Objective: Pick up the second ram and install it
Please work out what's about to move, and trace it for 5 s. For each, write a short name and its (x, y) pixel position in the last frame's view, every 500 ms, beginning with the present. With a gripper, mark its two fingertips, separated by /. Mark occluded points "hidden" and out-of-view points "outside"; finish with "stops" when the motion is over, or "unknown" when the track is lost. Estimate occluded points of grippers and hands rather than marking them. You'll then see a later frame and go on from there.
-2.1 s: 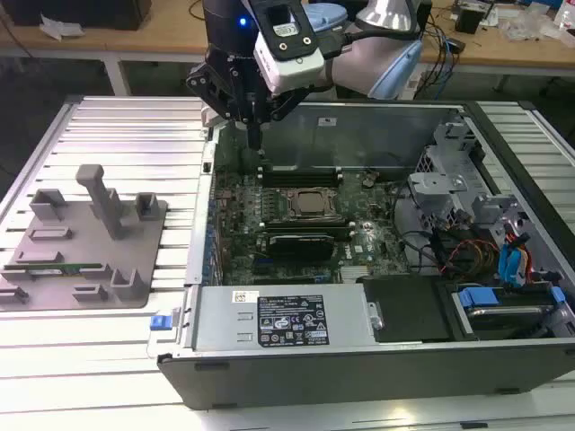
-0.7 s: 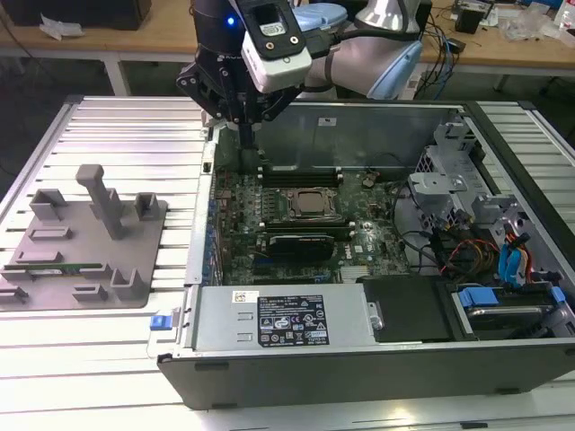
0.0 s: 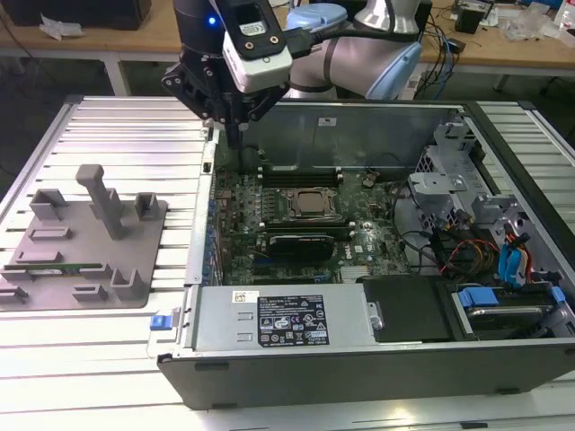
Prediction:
gripper: (228, 159)/(228, 159) (215, 159)/(215, 159) (206, 159)/(206, 159) (196, 159)/(196, 159) (184, 159)/(184, 159) (174, 159)/(174, 159) (165, 159)/(165, 159) (151, 159)/(151, 159) (143, 159)/(143, 159) (129, 159)/(129, 159) (111, 159)/(111, 159)

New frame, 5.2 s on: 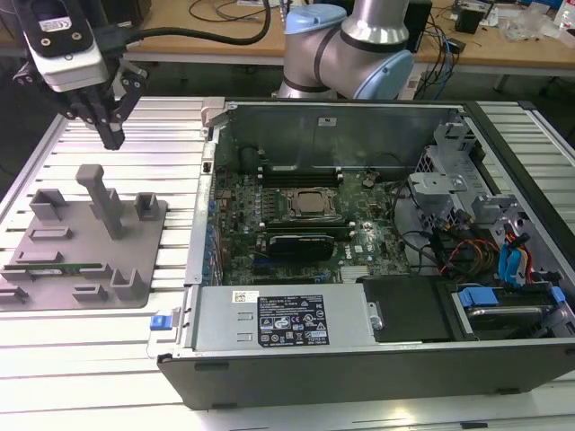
gripper: (108, 159)/(108, 159) (95, 159)/(95, 159) (80, 159)/(80, 159) (66, 159)/(66, 159) (52, 159)/(52, 159) (32, 159)/(32, 159) (21, 162)/(21, 162) (15, 166)/(15, 166) (7, 173)/(7, 173) (1, 178)/(1, 178) outside

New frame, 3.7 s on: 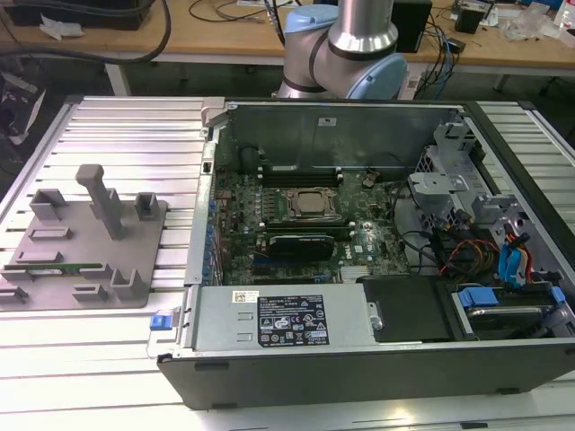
gripper: (13, 168)/(13, 168) (5, 175)/(5, 175) outside outside outside outside outside stops

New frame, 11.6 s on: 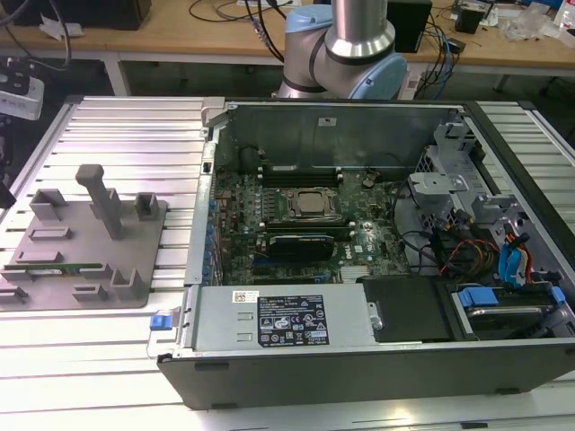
gripper: outside outside outside outside outside (3, 239)/(3, 239) (9, 244)/(9, 244) (12, 251)/(12, 251) (15, 260)/(15, 260) (18, 265)/(18, 265) (21, 268)/(21, 268)

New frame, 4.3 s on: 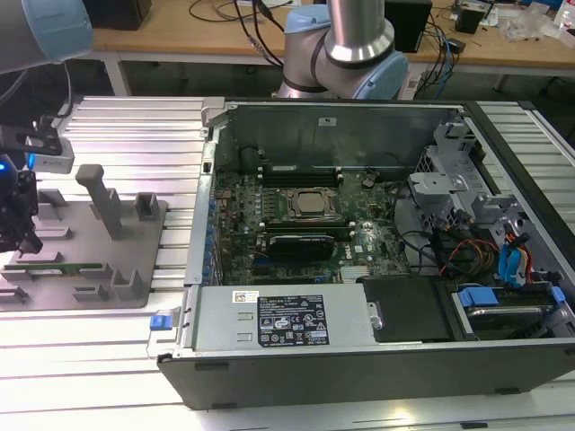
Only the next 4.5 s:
gripper: (17, 263)/(17, 263) (20, 267)/(20, 267) (22, 271)/(22, 271) (23, 272)/(23, 272) (25, 269)/(22, 277) (29, 275)/(26, 282) (31, 277)/(28, 285) stops

